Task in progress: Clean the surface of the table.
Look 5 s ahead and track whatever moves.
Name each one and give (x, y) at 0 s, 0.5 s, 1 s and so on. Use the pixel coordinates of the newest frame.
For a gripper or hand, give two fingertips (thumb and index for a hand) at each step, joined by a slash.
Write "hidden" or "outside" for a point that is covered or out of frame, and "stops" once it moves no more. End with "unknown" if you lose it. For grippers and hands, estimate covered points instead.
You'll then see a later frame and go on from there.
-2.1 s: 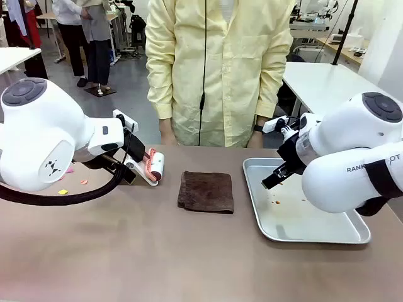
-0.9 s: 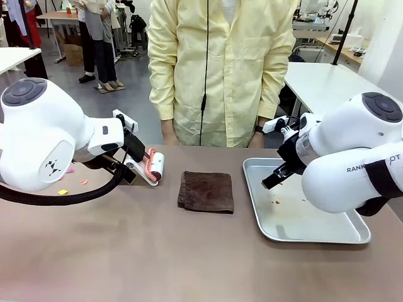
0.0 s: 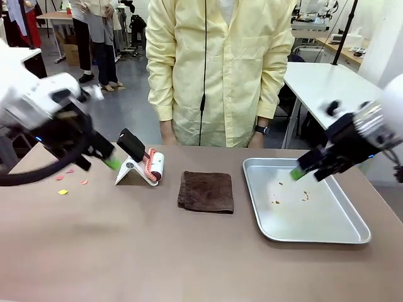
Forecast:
robot's left gripper: (118, 170)/(92, 170) (24, 108)/(8, 129) outside outside outside (59, 93)/(40, 112) (109, 119)/(88, 131) (126, 137)/(104, 147) (130, 137)/(107, 148) (131, 140)/(109, 150) (137, 139)/(115, 149)
robot's right gripper: (314, 180)/(291, 178) (375, 149)/(362, 125) outside outside outside (351, 129)/(343, 107) (266, 145)/(246, 136) (258, 179)/(231, 176) (258, 178)/(231, 174) (248, 181)/(222, 177) (240, 187)/(214, 182)

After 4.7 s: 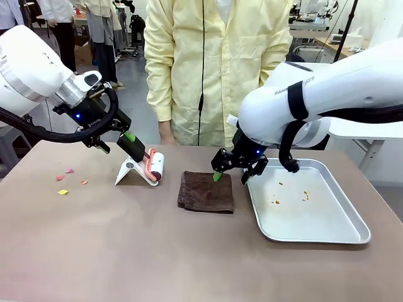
pink lint roller with black handle: (143, 157) (143, 157) (143, 157) (143, 157) (143, 157) (146, 151) (149, 144) (148, 138) (121, 132) (77, 129) (48, 133)
brown cloth: (206, 192) (206, 192) (206, 192) (205, 192) (205, 192) (206, 191) (207, 190) (208, 186) (226, 180) (270, 176) (308, 161)
robot's left gripper: (133, 141)/(111, 151) (139, 139)/(117, 149) (142, 142)/(120, 152) (135, 148)/(132, 149) (138, 146)/(131, 150) (137, 146)/(132, 149) (140, 141)/(135, 144) (141, 129)/(138, 133) (110, 125)/(108, 130) (53, 119)/(55, 126) (10, 132)/(12, 139)
robot's right gripper: (243, 183)/(217, 179) (239, 191)/(214, 185) (236, 192)/(210, 187) (222, 193)/(220, 192) (222, 193)/(220, 193) (221, 194)/(220, 194) (221, 193)/(220, 193) (224, 181)/(223, 181) (220, 153)/(219, 153) (275, 161)/(275, 160) (333, 132)/(333, 131)

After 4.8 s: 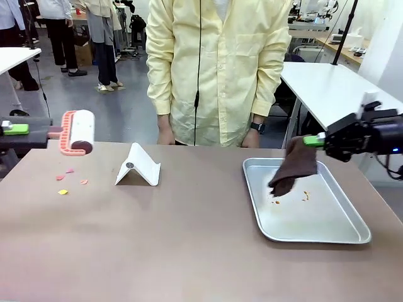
pink lint roller with black handle: (53, 133) (41, 134) (34, 134) (28, 135) (23, 138) (25, 140) (26, 141) (26, 141) (24, 144) (19, 160) (25, 177)
brown cloth: (296, 164) (325, 156) (343, 152) stops
hand on the left: (174, 145)/(170, 152) (173, 145)/(168, 153) (172, 145)/(167, 153) (171, 145)/(167, 153) (172, 145)/(167, 152) (172, 144)/(167, 148) (145, 118)/(135, 123) (121, 123)/(94, 127) (120, 124)/(92, 127) (119, 126)/(91, 129) (121, 127)/(96, 131)
robot's left gripper: (27, 130)/(29, 137) (6, 134)/(9, 141) (7, 134)/(10, 142) (8, 135)/(10, 142) outside outside outside outside outside outside (5, 172)/(2, 179)
robot's right gripper: (307, 143)/(307, 142) (359, 129)/(360, 127) (356, 131)/(357, 130) stops

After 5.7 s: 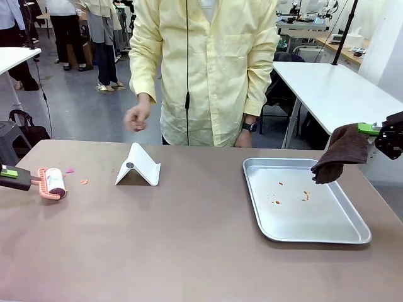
pink lint roller with black handle: (31, 181) (55, 175) (70, 170) (50, 150) (13, 134) hidden (3, 157) (11, 153) (20, 156) (24, 165) (39, 163)
yellow paper scrap: (63, 192) (89, 174) hidden hidden (29, 138) hidden (3, 162) (28, 157) (48, 159) (53, 170) hidden
red paper scrap: hidden (87, 160) hidden hidden (31, 115) hidden (4, 140) (28, 139) (47, 145) (52, 156) hidden
hand on the left: (139, 126)/(131, 130) (158, 140)/(154, 147) (151, 151)/(147, 158) (152, 153)/(147, 160) (158, 151)/(153, 159) (171, 151)/(166, 159) (175, 151)/(170, 159) stops
hand on the right: (235, 150)/(239, 159) (229, 150)/(234, 158) (230, 152)/(235, 160) (231, 153)/(235, 161) (233, 152)/(237, 160) (243, 151)/(247, 159) (246, 151)/(250, 159) stops
robot's left gripper: (17, 176)/(14, 181) (45, 169)/(42, 174) (62, 163)/(58, 169) (46, 137)/(45, 143) outside outside outside outside outside (7, 159)/(5, 164) (25, 158)/(22, 163)

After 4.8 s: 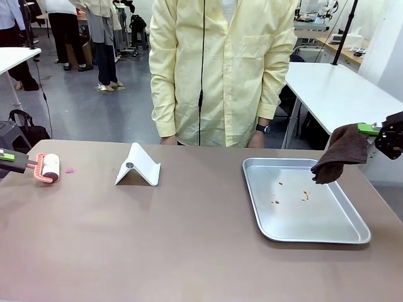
pink lint roller with black handle: (29, 165) (53, 160) (59, 150) (39, 130) (30, 148) (22, 166) (16, 177) stops
brown cloth: (342, 152) (342, 152) (342, 152) (342, 152) (342, 152) (342, 152) (342, 152) (341, 153) (340, 160) (333, 174) (321, 187)
yellow paper scrap: hidden hidden (75, 153) (58, 130) (39, 148) (19, 166) (8, 177) stops
red paper scrap: hidden hidden (76, 140) (64, 114) hidden hidden hidden hidden hidden hidden hidden
robot's left gripper: (15, 159)/(13, 164) (40, 155)/(37, 160) (50, 143)/(48, 149) (17, 126)/(18, 134) outside outside stops
robot's right gripper: (357, 131)/(357, 129) (357, 131)/(357, 129) (357, 131)/(357, 130) (357, 131)/(358, 129) (357, 131)/(358, 129) (357, 131)/(358, 129) (357, 131)/(358, 129) (357, 131)/(358, 129) (348, 142)/(348, 140) (348, 161)/(348, 161) (328, 177)/(327, 177)

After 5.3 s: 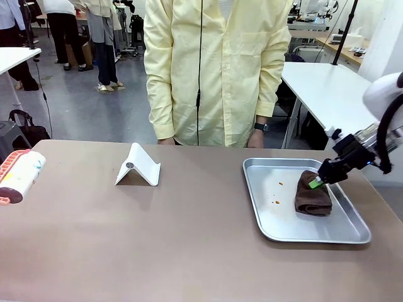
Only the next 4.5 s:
brown cloth: (313, 195) (302, 195) (290, 195) (280, 196) (275, 198) (277, 194) (289, 188) (295, 178) (301, 167) (305, 161)
robot's right gripper: (311, 188)/(310, 188) (295, 189)/(294, 189) (277, 191)/(276, 190) (265, 197)/(265, 197) (262, 196)/(262, 196) (273, 192)/(273, 191) (289, 186)/(288, 186) (314, 184)/(314, 184) (307, 170)/(307, 169) (334, 138)/(335, 137)

